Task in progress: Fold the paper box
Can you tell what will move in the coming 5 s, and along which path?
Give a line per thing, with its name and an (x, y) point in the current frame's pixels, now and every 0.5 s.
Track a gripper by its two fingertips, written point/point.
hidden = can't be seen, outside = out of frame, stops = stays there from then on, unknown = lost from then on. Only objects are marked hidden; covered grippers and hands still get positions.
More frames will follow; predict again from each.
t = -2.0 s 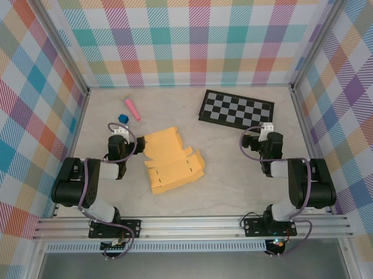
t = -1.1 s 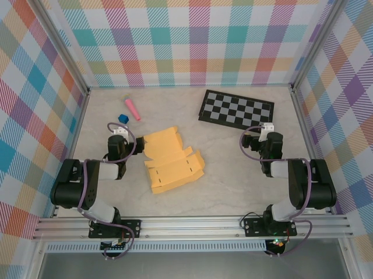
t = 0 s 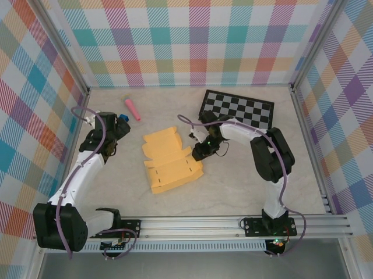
yellow paper box: (172, 161) (186, 165) (186, 158) (186, 156) (186, 156) (197, 152) (201, 153) (204, 156) (202, 154) (199, 158) (199, 151)
robot's left gripper: (102, 137)/(120, 124) (110, 130)/(127, 117) (124, 123)/(140, 114) (130, 123)/(147, 115) (128, 125)/(146, 117) (136, 124)/(153, 119) (160, 131)/(171, 129) (171, 140)/(182, 140) (170, 140)/(178, 141) (173, 138)/(179, 139) (176, 138)/(178, 138)
robot's right gripper: (195, 160)/(198, 158) (203, 147)/(203, 147) (187, 132)/(186, 121) (217, 136)/(225, 134) (209, 153)/(210, 153) (212, 129)/(212, 129) (206, 131)/(206, 130) (206, 129)/(206, 127) (203, 127)/(204, 124) (203, 131)/(203, 129) (202, 131)/(203, 125)

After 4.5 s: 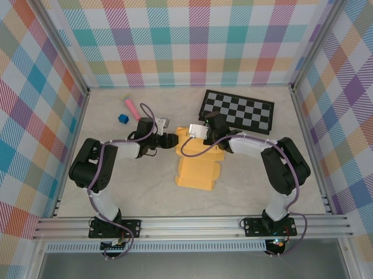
yellow paper box: (199, 158) (199, 151) (198, 143) (202, 146) (202, 148) (204, 148) (211, 148) (210, 138) (211, 138) stops
robot's left gripper: (173, 138)/(179, 139) (176, 138)/(178, 138) (172, 131)/(172, 131) (176, 133)/(176, 133) (175, 134)/(175, 134) (171, 133)/(177, 134) (152, 122)/(168, 126) (162, 136)/(175, 147) (174, 137)/(184, 152) (178, 129)/(190, 141) (183, 119)/(195, 129)
robot's right gripper: (203, 131)/(204, 129) (202, 131)/(203, 125) (207, 113)/(227, 111) (196, 115)/(202, 133) (196, 117)/(198, 128) (198, 121)/(199, 121) (199, 127)/(200, 128) (199, 121)/(199, 122) (200, 126)/(200, 126) (199, 127)/(200, 128) (197, 127)/(198, 129)

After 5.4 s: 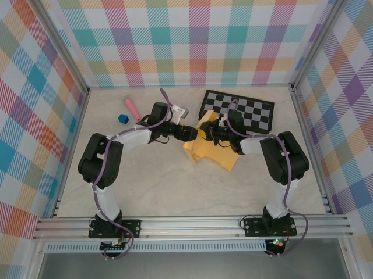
robot's left gripper: (187, 129)/(198, 134) (191, 136)/(200, 139) (192, 136)/(199, 139) (191, 137)/(197, 140) (190, 136)/(195, 139) (187, 138)/(192, 141) stops
robot's right gripper: (197, 128)/(198, 130) (197, 128)/(198, 129) (197, 128)/(199, 133) (209, 127)/(215, 133) (208, 156)/(214, 146) (200, 171)/(200, 159) (198, 159)/(199, 154) (202, 156)/(203, 151) (205, 159)/(206, 154) (206, 163)/(207, 157) (206, 156)/(206, 156)

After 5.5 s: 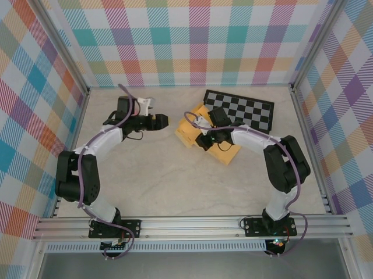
yellow paper box: (209, 133) (200, 145) (198, 142) (199, 144) (201, 145) (204, 145) (207, 143) (210, 142) (212, 144) (215, 147) (215, 149)
robot's left gripper: (160, 122)/(170, 121) (155, 127)/(164, 123) (161, 128)/(169, 123) (171, 130)/(179, 126) (178, 131)/(186, 132) (178, 137)/(186, 141) (179, 138)/(186, 142) (180, 137)/(187, 142) (182, 137)/(188, 142) (182, 138)/(188, 144) (170, 136)/(183, 141)
robot's right gripper: (196, 142)/(196, 142) (185, 148)/(185, 148) (184, 146)/(184, 146) (183, 146)/(183, 146) (183, 143)/(183, 143) (186, 145)/(189, 145) (195, 134)/(200, 137) (198, 119)/(202, 128) (197, 116)/(200, 126) (198, 124)/(199, 127) (197, 122)/(202, 133)

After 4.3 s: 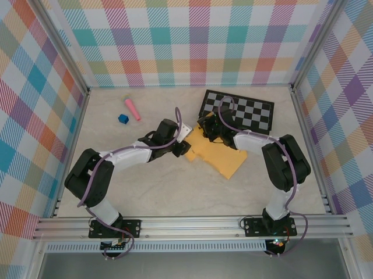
yellow paper box: (216, 146) (215, 148) (215, 151) (215, 152) (212, 150) (205, 143) (202, 139) (203, 138) stops
robot's left gripper: (182, 139)/(188, 145) (179, 138)/(189, 145) (161, 138)/(174, 137) (155, 139)/(168, 138) (154, 142)/(168, 141) (156, 138)/(170, 139) (164, 138)/(174, 146) (175, 144)/(186, 159) (169, 141)/(182, 156) (173, 138)/(185, 151) (177, 140)/(188, 149)
robot's right gripper: (198, 123)/(199, 127) (198, 123)/(200, 130) (188, 114)/(195, 126) (192, 131)/(197, 137) (195, 132)/(195, 132) (185, 121)/(185, 121) (185, 124)/(185, 125) (188, 126)/(188, 126) (192, 125)/(192, 125) stops

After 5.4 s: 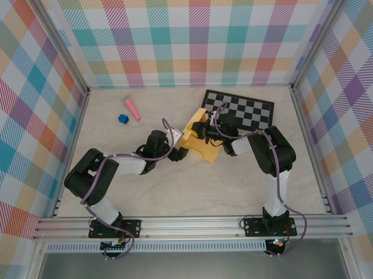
robot's left gripper: (175, 138)/(186, 147) (172, 138)/(184, 146) (171, 141)/(184, 145) (171, 147)/(181, 150) (173, 150)/(184, 155) (168, 151)/(180, 157) (175, 147)/(183, 152) (173, 146)/(180, 150) (176, 144)/(183, 147) (178, 144)/(185, 147) (180, 141)/(187, 143)

